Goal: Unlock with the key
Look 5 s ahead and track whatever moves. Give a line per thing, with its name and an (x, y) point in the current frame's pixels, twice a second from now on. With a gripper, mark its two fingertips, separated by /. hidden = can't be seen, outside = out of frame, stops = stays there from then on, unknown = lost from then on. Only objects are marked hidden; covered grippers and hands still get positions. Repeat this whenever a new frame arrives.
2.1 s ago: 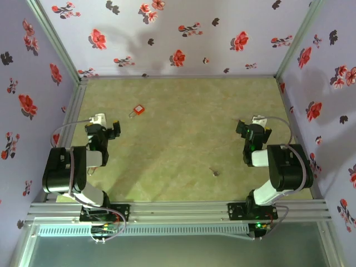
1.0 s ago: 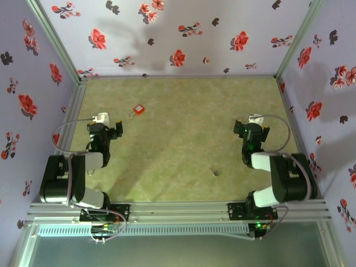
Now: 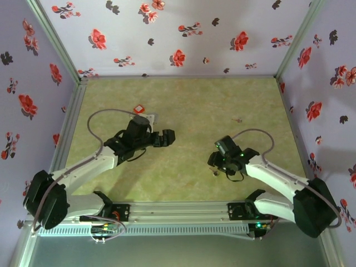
small metal key: (215, 172) (215, 172) (215, 172) (214, 172) (213, 172) (213, 172) hidden (201, 142) (197, 144) (196, 146) (194, 145)
robot's left gripper: (156, 134)/(173, 134) (158, 139)/(175, 138) (158, 140)/(175, 140) (159, 142)/(175, 141) (163, 144)/(179, 144) (185, 146)/(197, 140) (197, 148)/(202, 136) (201, 149)/(204, 135) (200, 143)/(201, 133) (198, 138)/(199, 134) (196, 136)/(196, 136)
robot's right gripper: (212, 162)/(223, 167) (213, 166)/(221, 170) (213, 168)/(220, 173) (216, 173)/(221, 175) (219, 174)/(219, 174) (215, 162)/(215, 162) (210, 145)/(210, 145) (203, 137)/(203, 137) (197, 142)/(197, 142) stops

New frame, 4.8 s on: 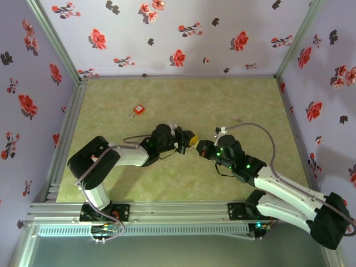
small metal key: (195, 146) (192, 142) (189, 138) (188, 137) (189, 137) (190, 137) (194, 138) (197, 140) stops
robot's left gripper: (197, 136)/(197, 136) (191, 130)/(192, 130) (191, 122)/(191, 122) (192, 122)/(193, 122) (193, 122)/(193, 122) (193, 124)/(194, 122) (158, 116)/(166, 105) (125, 106)/(144, 106) (125, 109)/(139, 115) (129, 111)/(141, 116) (132, 110)/(141, 114)
robot's right gripper: (197, 144)/(197, 144) (195, 137)/(201, 143) (188, 135)/(190, 140) (188, 135)/(189, 137) (190, 135)/(190, 136) (191, 135)/(191, 135) (198, 140)/(198, 140) (199, 142)/(199, 142) (199, 144)/(199, 145) stops

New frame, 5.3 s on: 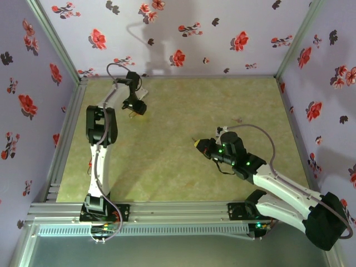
small metal key: (196, 142) (196, 141) (196, 144) (196, 146) (196, 147) (196, 147) (197, 147) (197, 146) (197, 146) (196, 147) (197, 151)
red padlock with white label: (137, 111) (138, 113) (158, 124) (178, 135) (186, 140) (186, 140) (187, 140) (187, 141) (187, 141) (187, 142) (189, 147)
robot's left gripper: (133, 109)/(141, 113) (136, 112)/(141, 115) (167, 123)/(170, 131) (184, 135)/(184, 144) (186, 134)/(186, 143) (186, 135)/(186, 144) (187, 136)/(186, 145) (187, 138)/(187, 146) (188, 138)/(187, 146) (188, 138)/(187, 147) (189, 143)/(188, 151)
robot's right gripper: (197, 144)/(197, 144) (197, 143)/(198, 143) (205, 136)/(205, 136) (201, 145)/(201, 145) (198, 149)/(198, 149) (198, 149)/(198, 149) (199, 149)/(199, 149) (200, 149)/(200, 149) (200, 148)/(200, 148) (199, 149)/(199, 149) (198, 153)/(199, 153)

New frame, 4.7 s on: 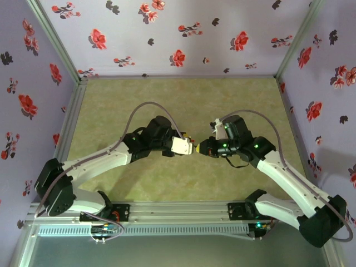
small metal key: (196, 147) (198, 153) (198, 153) (198, 153) (199, 154) (200, 155) (201, 154) (204, 153) (206, 151) stops
red padlock with white label: (187, 143) (190, 150) hidden hidden hidden (192, 155) (194, 155) (195, 155) (198, 153) (199, 154) (201, 153)
robot's left gripper: (188, 139)/(187, 148) (191, 146)/(190, 154) (190, 147)/(190, 155) (191, 153)/(191, 161) (189, 149)/(190, 157) (192, 152)/(193, 161) (192, 149)/(193, 157) (196, 154)/(198, 162) (200, 149)/(202, 157) (202, 153)/(203, 161) (203, 149)/(205, 157)
robot's right gripper: (198, 149)/(198, 149) (200, 156)/(200, 156) (199, 155)/(199, 155) (201, 158)/(201, 158) (198, 155)/(198, 155) (201, 157)/(201, 157) (200, 153)/(200, 153) (204, 155)/(204, 155) (207, 150)/(207, 150) (208, 157)/(209, 157) (208, 148)/(208, 148)

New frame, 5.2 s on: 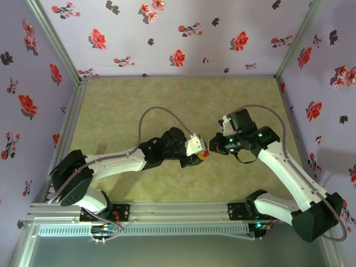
small metal key: (210, 149) (211, 152) (212, 154) (214, 154) (216, 153) (219, 152) (220, 152) (218, 153) (217, 155) stops
red padlock with white label: (202, 152) (204, 155) (204, 156) (206, 156) (208, 155) (211, 155) (212, 155) (210, 156) stops
robot's left gripper: (203, 150)/(205, 157) (203, 153)/(205, 161) (206, 153)/(207, 161) (206, 153)/(207, 161) (208, 151)/(210, 159) (212, 151)/(214, 159) (213, 151)/(215, 159) (211, 153)/(212, 161) stops
robot's right gripper: (208, 148)/(208, 149) (209, 154)/(209, 154) (207, 153)/(210, 154) (206, 152)/(211, 154) (208, 149)/(214, 152) (210, 149)/(217, 151) (212, 147)/(221, 150) (215, 146)/(223, 149) (216, 153)/(222, 156) (216, 154)/(218, 155) (217, 155)/(217, 155)

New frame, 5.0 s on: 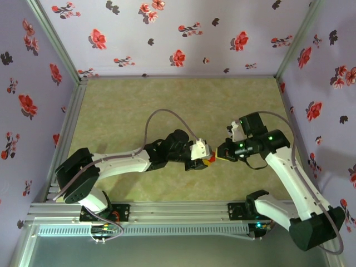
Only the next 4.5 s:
red padlock with white label: (209, 157) (210, 158) hidden hidden (207, 141) (209, 145) (209, 147) (204, 156) (204, 156) hidden
robot's left gripper: (209, 155)/(210, 162) (210, 154)/(211, 162) (208, 153)/(209, 161) (212, 146)/(214, 152) (210, 143)/(212, 148) (200, 139)/(208, 158) (204, 136)/(208, 159) (209, 142)/(210, 164) (209, 155)/(209, 161) (208, 149)/(209, 157)
robot's right gripper: (217, 155)/(217, 155) (216, 159)/(216, 159) (213, 157)/(214, 157) (211, 149)/(211, 149) (212, 144)/(212, 144) (216, 149)/(216, 149) (217, 152)/(217, 152) (213, 159)/(213, 159) (211, 159)/(211, 159) (211, 155)/(211, 155)

